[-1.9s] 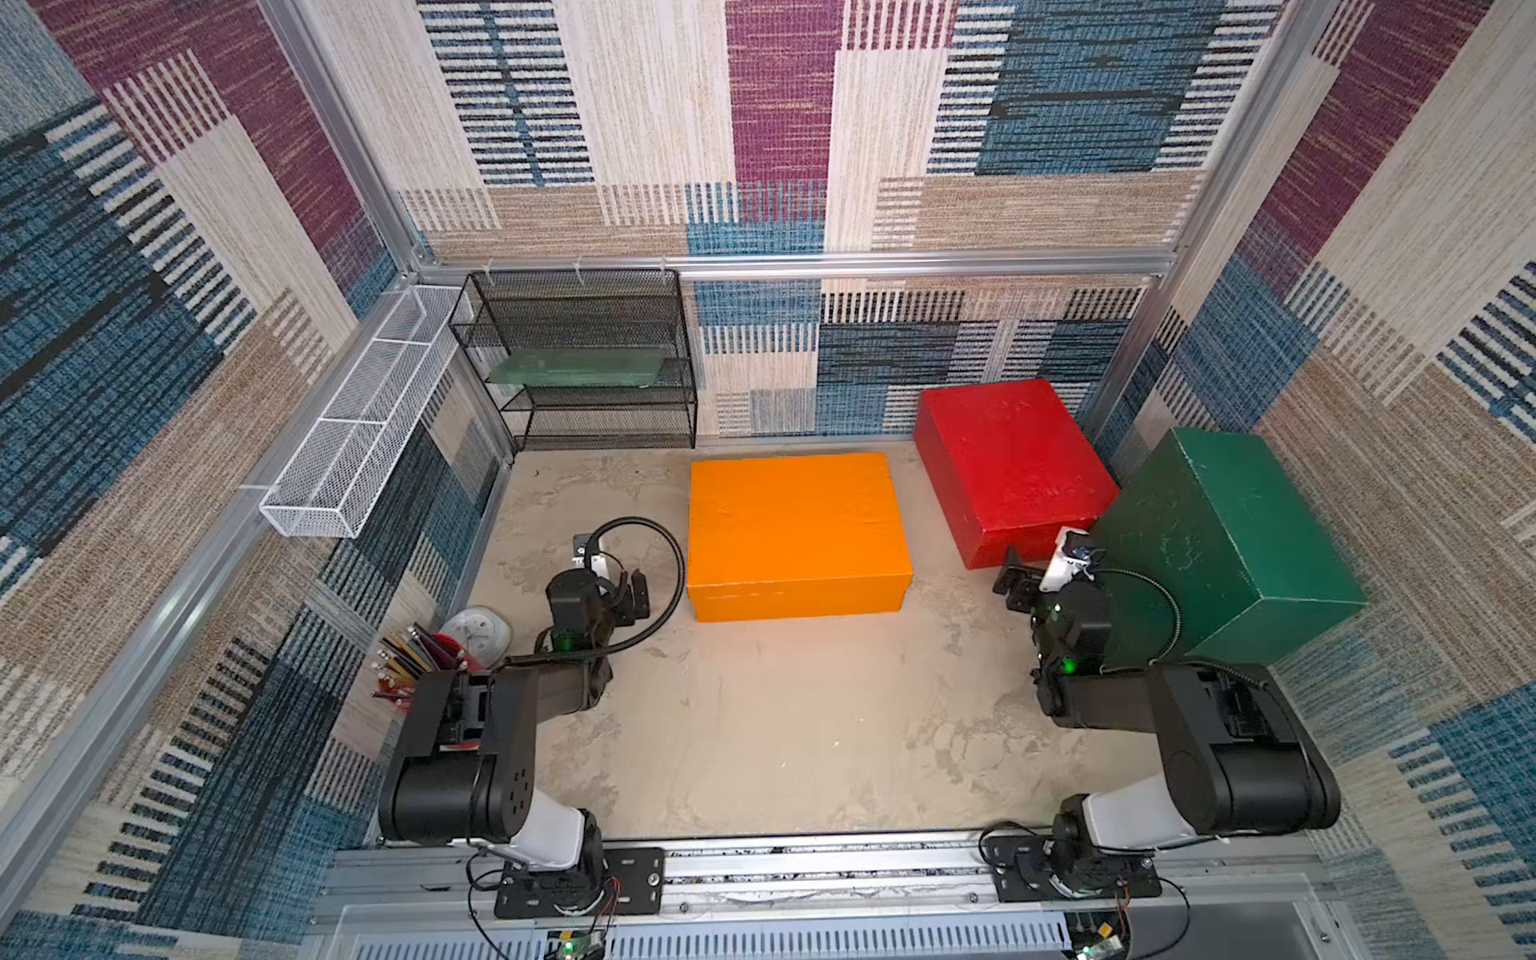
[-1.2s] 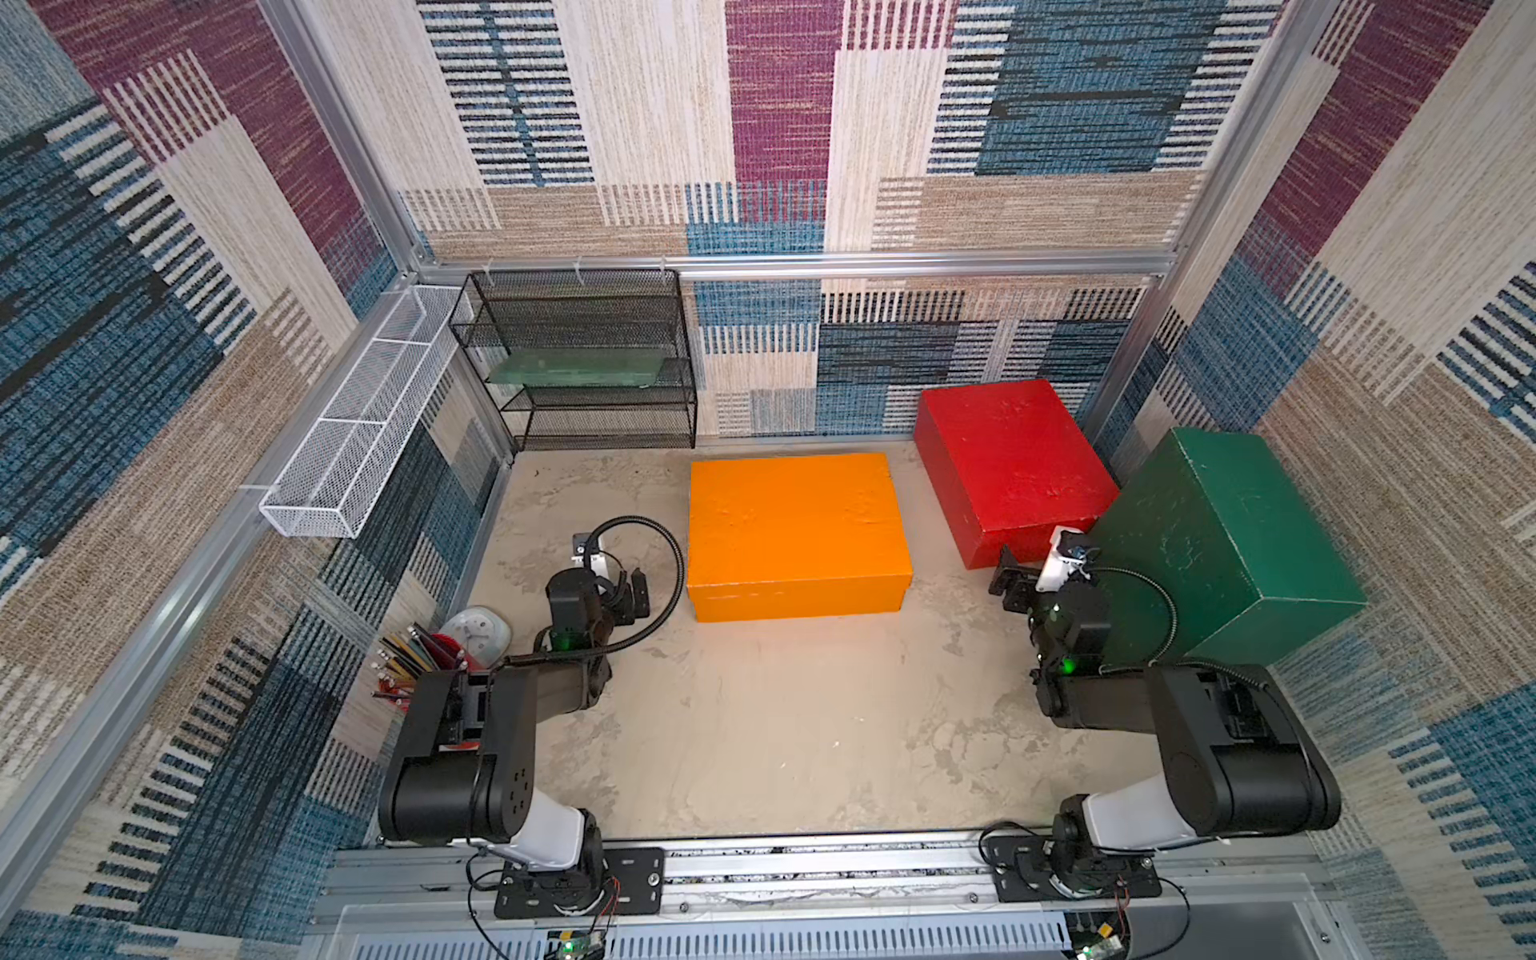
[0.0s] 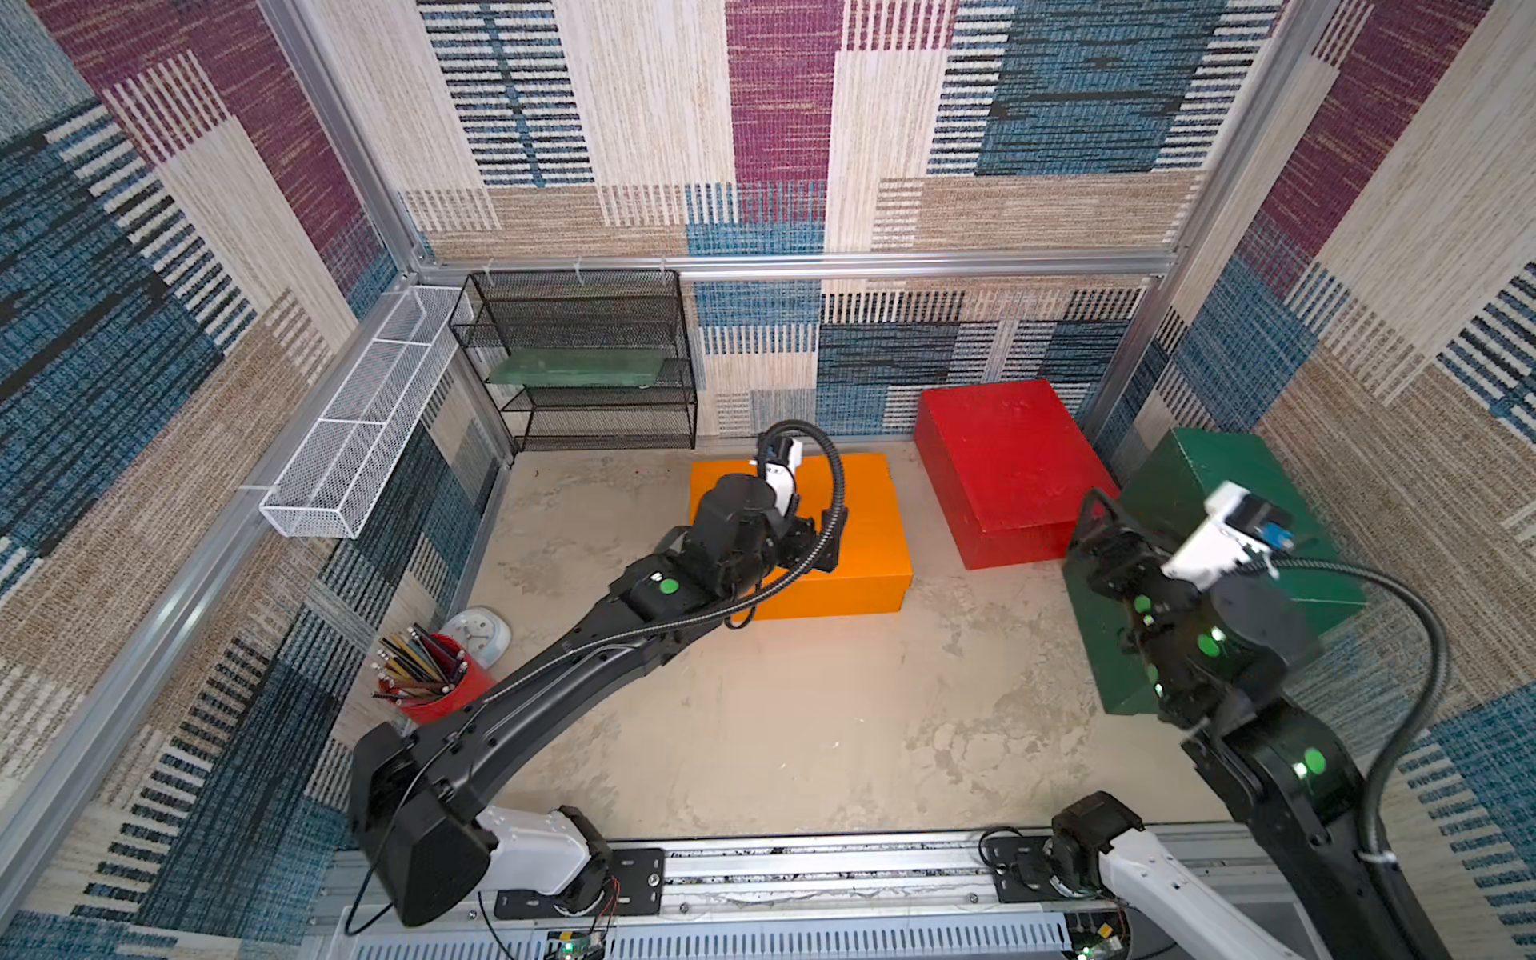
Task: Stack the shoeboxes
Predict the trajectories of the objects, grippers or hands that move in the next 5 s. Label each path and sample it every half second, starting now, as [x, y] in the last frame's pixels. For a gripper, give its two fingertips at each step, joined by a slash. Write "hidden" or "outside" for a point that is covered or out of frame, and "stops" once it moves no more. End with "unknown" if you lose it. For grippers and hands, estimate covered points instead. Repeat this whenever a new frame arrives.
green shoebox: [1205, 571] [1205, 571] [1205, 571] [1205, 571] [1205, 571] [1184, 567] [1157, 563] [1131, 558] stops
robot's left gripper: [775, 494]/[843, 510] [934, 512]/[1001, 539] [1011, 522]/[1077, 547] [996, 534]/[1061, 558] [983, 539]/[1046, 562] [1015, 543]/[1075, 560] [1050, 538]/[1109, 551] [1054, 537]/[1114, 550] [1047, 537]/[1107, 549] stops
robot's right gripper: [1090, 490]/[1155, 522] [1262, 562]/[1321, 633] [1257, 530]/[1332, 594] [1087, 418]/[1170, 463] [1346, 456]/[1426, 526] [1325, 509]/[1393, 577] [1290, 501]/[1352, 565] [1216, 495]/[1274, 548] [1181, 498]/[1236, 544] [1190, 492]/[1245, 544] [1281, 470]/[1340, 534]

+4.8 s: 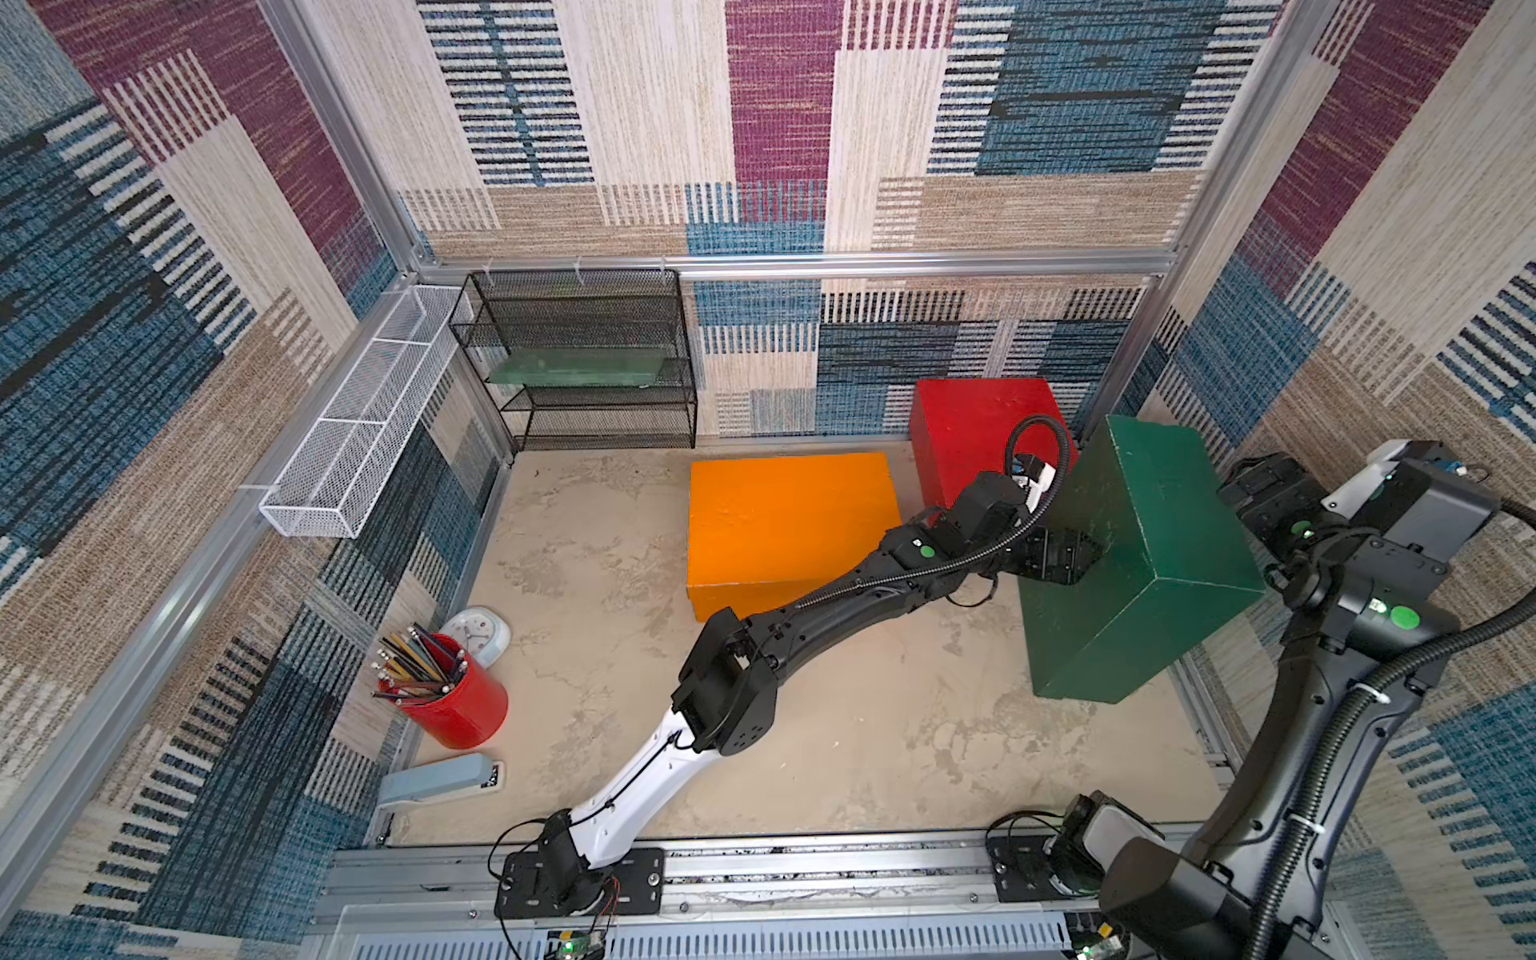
green shoebox: [1133, 559] [1129, 559] [1126, 563] [1150, 610] [1172, 660] [1157, 652] [1138, 631] [1142, 590] [1123, 625] [1115, 646] [1068, 623]
robot's left gripper: [1043, 538]/[1104, 550] [1034, 541]/[1095, 553] [1036, 538]/[1096, 547] [1026, 575]/[1092, 583] [1011, 645]/[1075, 665] [1004, 641]/[1068, 662] [983, 605]/[1051, 625] [982, 566]/[1054, 586] [963, 586]/[1031, 609] [960, 600]/[1025, 631] [927, 418]/[997, 448]
robot's right gripper: [1244, 464]/[1300, 522] [1271, 532]/[1313, 598] [1201, 565]/[1230, 626] [1194, 536]/[1224, 594] [1133, 535]/[1170, 579] [1093, 519]/[1129, 554] [1079, 480]/[1110, 511] [1071, 428]/[1097, 453] [1057, 455]/[1084, 483] [1076, 489]/[1101, 522] [1105, 557]/[1144, 606]

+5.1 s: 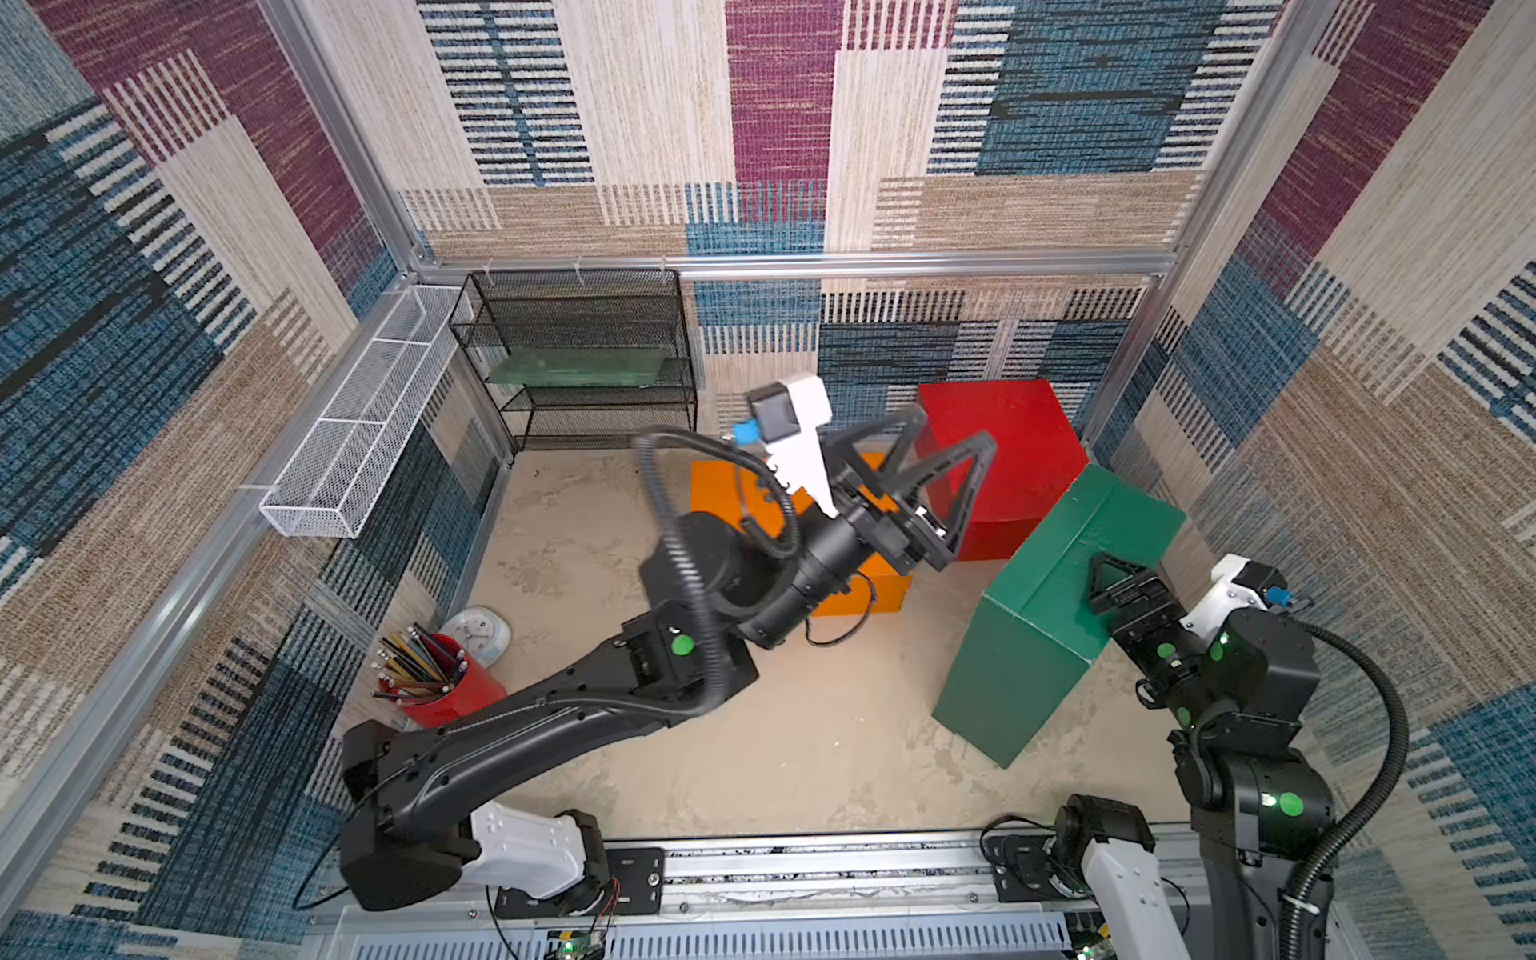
green shoebox: [1056, 617] [1058, 618] [1061, 619] [1062, 621] [1061, 618] [1051, 603] [1056, 581] [1062, 523] [967, 508] [894, 534] [876, 538]
robot's left gripper: [929, 416]/[996, 445] [931, 457]/[995, 471] [950, 510]/[1003, 513] [971, 531]/[1020, 529] [973, 548]/[1020, 544] [993, 556]/[1039, 547] [1037, 518]/[1084, 507] [1068, 449]/[1120, 436] [1003, 381]/[1065, 375] [980, 429]/[1036, 447] [948, 433]/[995, 446]
robot's right gripper: [1097, 560]/[1135, 607] [1097, 563]/[1138, 607] [1171, 606]/[1213, 667] [1216, 613]/[1252, 681] [1146, 635]/[1194, 701] [1097, 647]/[1139, 708] [1092, 617]/[1134, 673] [1096, 551]/[1141, 604] [1018, 476]/[1063, 521] [917, 507]/[955, 547] [915, 516]/[945, 559]

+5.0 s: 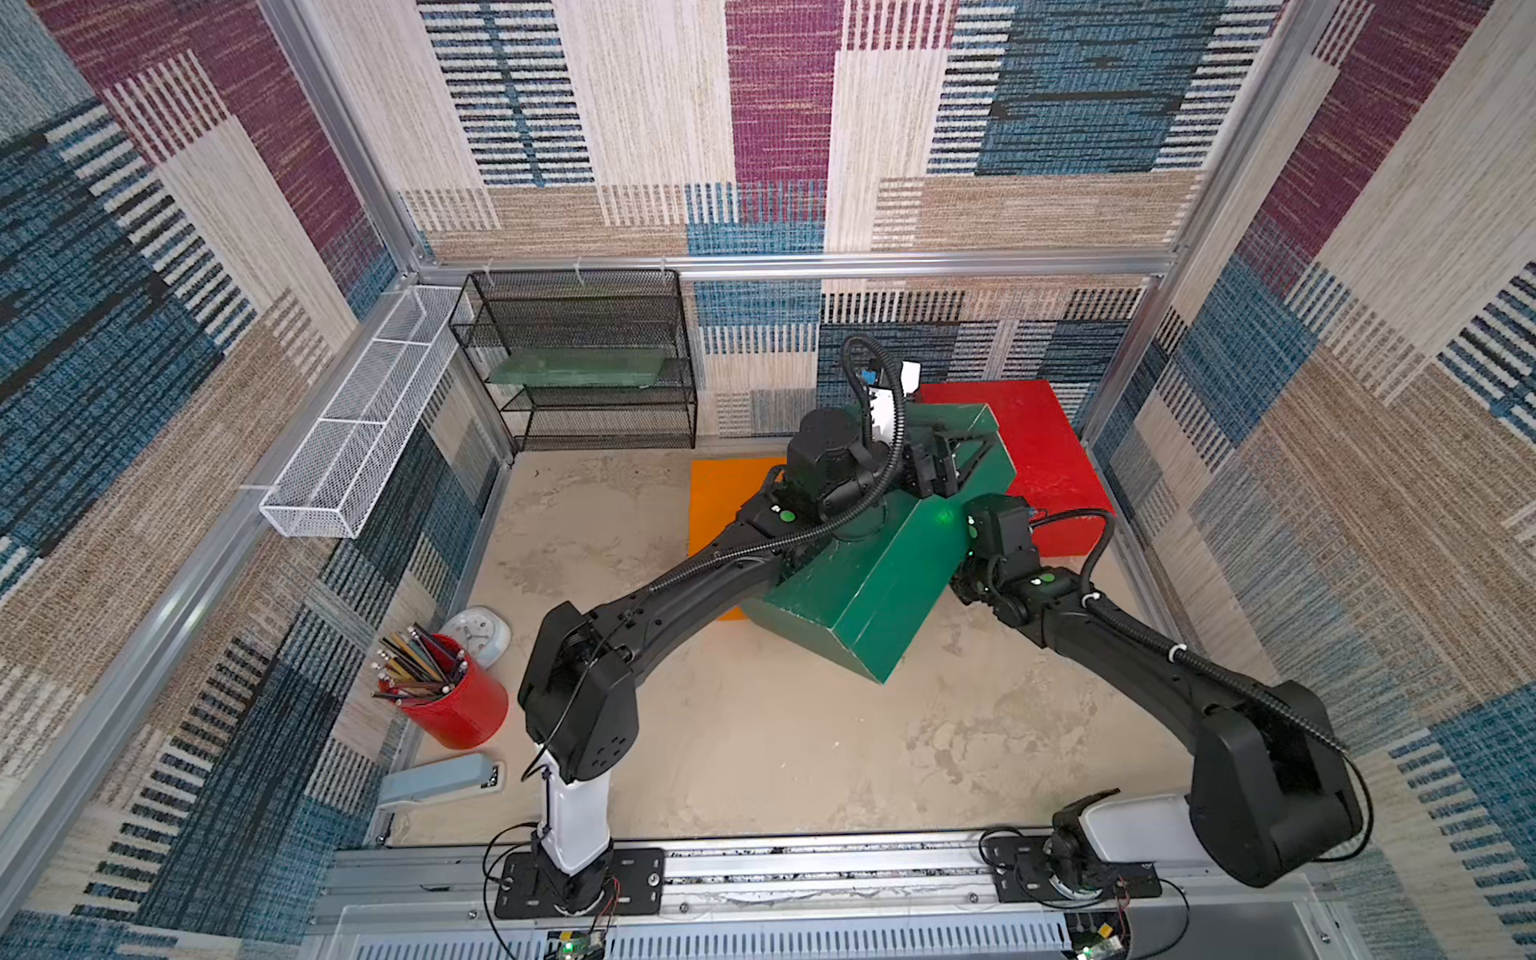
green shoebox: [876, 538] [869, 526] [879, 542] [883, 552] [878, 554] [854, 552] [821, 532] [800, 515] stops
robot's left gripper: [948, 433]/[995, 446] [928, 431]/[971, 439] [932, 439]/[973, 443] [938, 448]/[977, 453] [940, 449]/[978, 454] [930, 447]/[970, 451] [911, 442]/[954, 444] [880, 423]/[923, 421] [847, 429]/[891, 424] [753, 437]/[801, 425] [646, 559]/[689, 520]
robot's right gripper: [915, 516]/[945, 559] [918, 513]/[949, 556] [939, 549]/[983, 589] [932, 586]/[976, 621] [903, 620]/[949, 649] [866, 648]/[914, 672] [831, 649]/[880, 672] [799, 634]/[845, 652] [799, 664]/[847, 678] [830, 701]/[881, 711] [763, 663]/[814, 664]

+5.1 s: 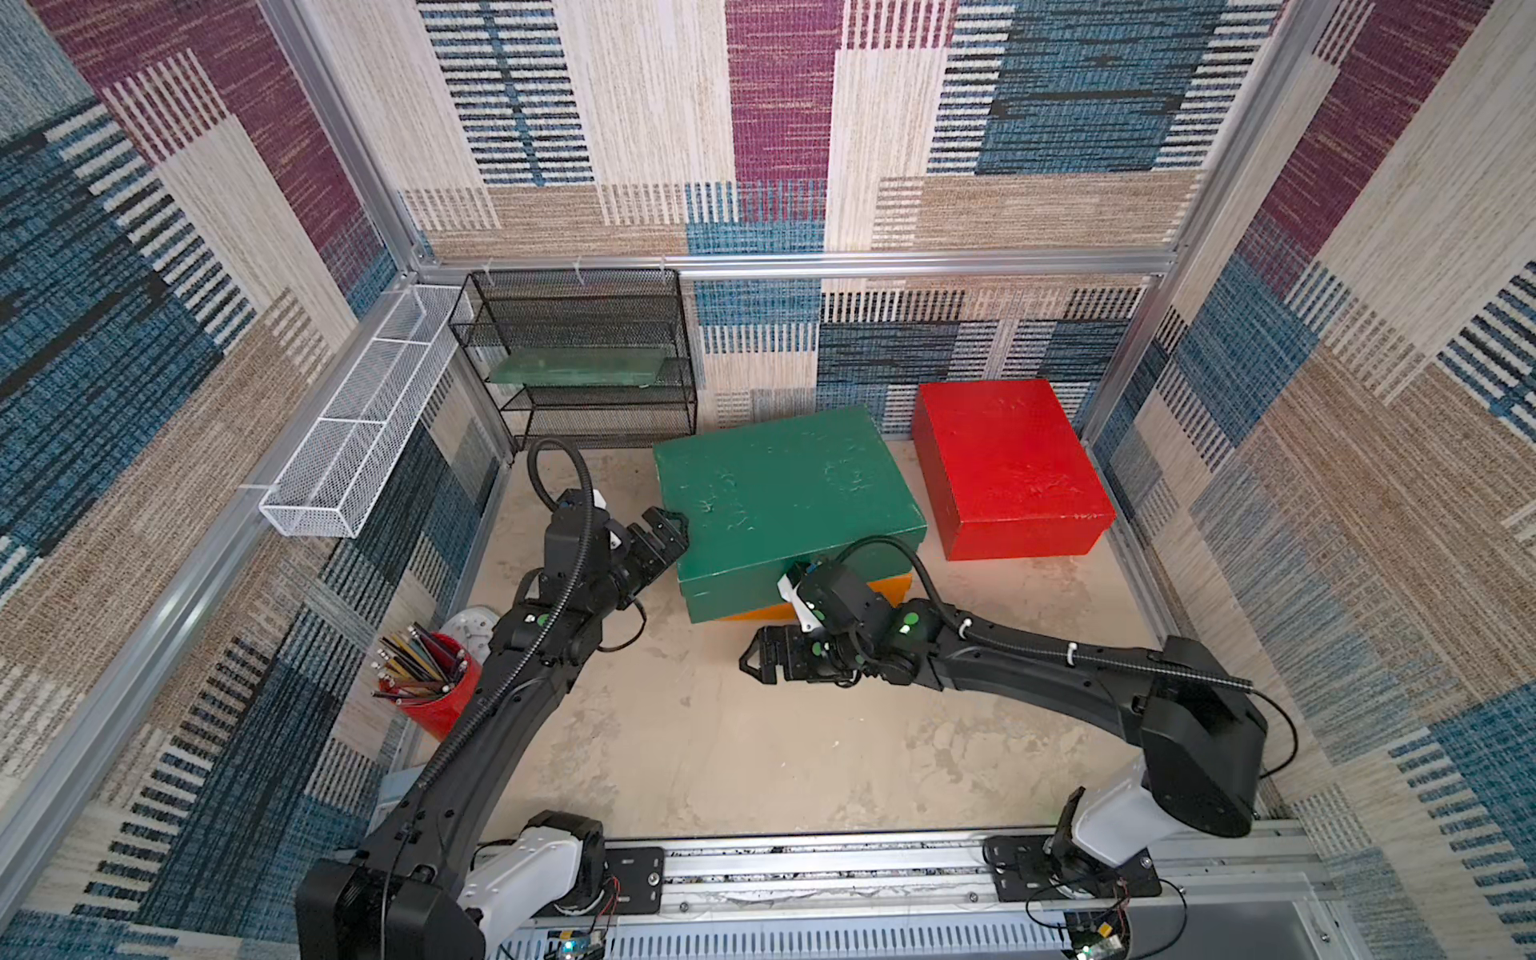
robot's left gripper: [642, 558]/[684, 518] [631, 523]/[668, 481] [626, 508]/[660, 465] [638, 488]/[673, 449] [663, 484]/[699, 447] [681, 475]/[718, 442] [685, 480]/[723, 448] [684, 483]/[723, 450] [673, 462]/[714, 429] [651, 453]/[692, 419] [637, 457]/[681, 424]
robot's right gripper: [741, 665]/[792, 665] [700, 622]/[751, 628] [745, 600]/[798, 600] [926, 428]/[977, 449] [874, 433]/[918, 449] [857, 464]/[901, 479] [855, 476]/[899, 491] [861, 472]/[905, 488] [918, 442]/[964, 462] [985, 426]/[1033, 450] [980, 462]/[1031, 482]

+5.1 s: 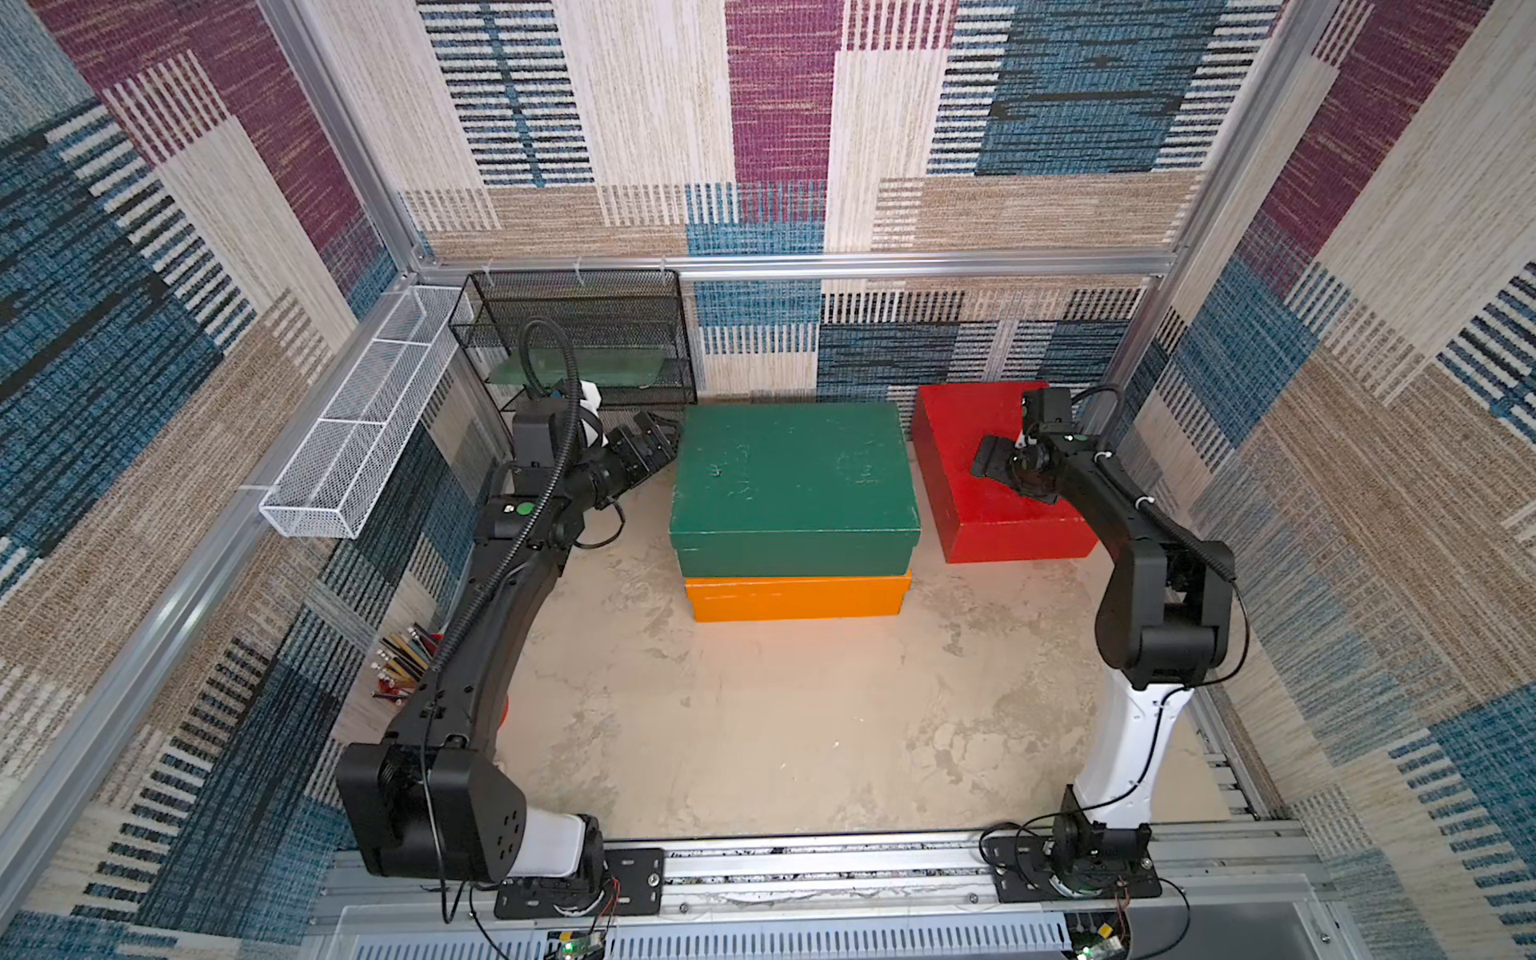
red shoebox: [1008, 473] [1006, 509] [1006, 570] [1009, 593] [1010, 595] [1010, 595] [1011, 595] [1020, 595] stops
robot's left gripper: [636, 459]/[680, 426] [630, 466]/[674, 434] [627, 478]/[672, 446] [658, 515]/[706, 493] [814, 641]/[877, 653] [905, 648]/[971, 662] [927, 640]/[991, 648] [935, 635]/[998, 642] [941, 627]/[1003, 635] [935, 632]/[996, 640] [950, 624]/[1011, 630]
robot's right gripper: [979, 466]/[1030, 486] [972, 507]/[1026, 528] [972, 570]/[1030, 593] [984, 569]/[1050, 597] [1118, 504]/[1180, 546] [1068, 585]/[1123, 626] [1054, 600]/[1111, 639] [1039, 605]/[1096, 643] [1039, 625]/[1099, 665] [1130, 590]/[1188, 641] [1087, 611]/[1141, 657]

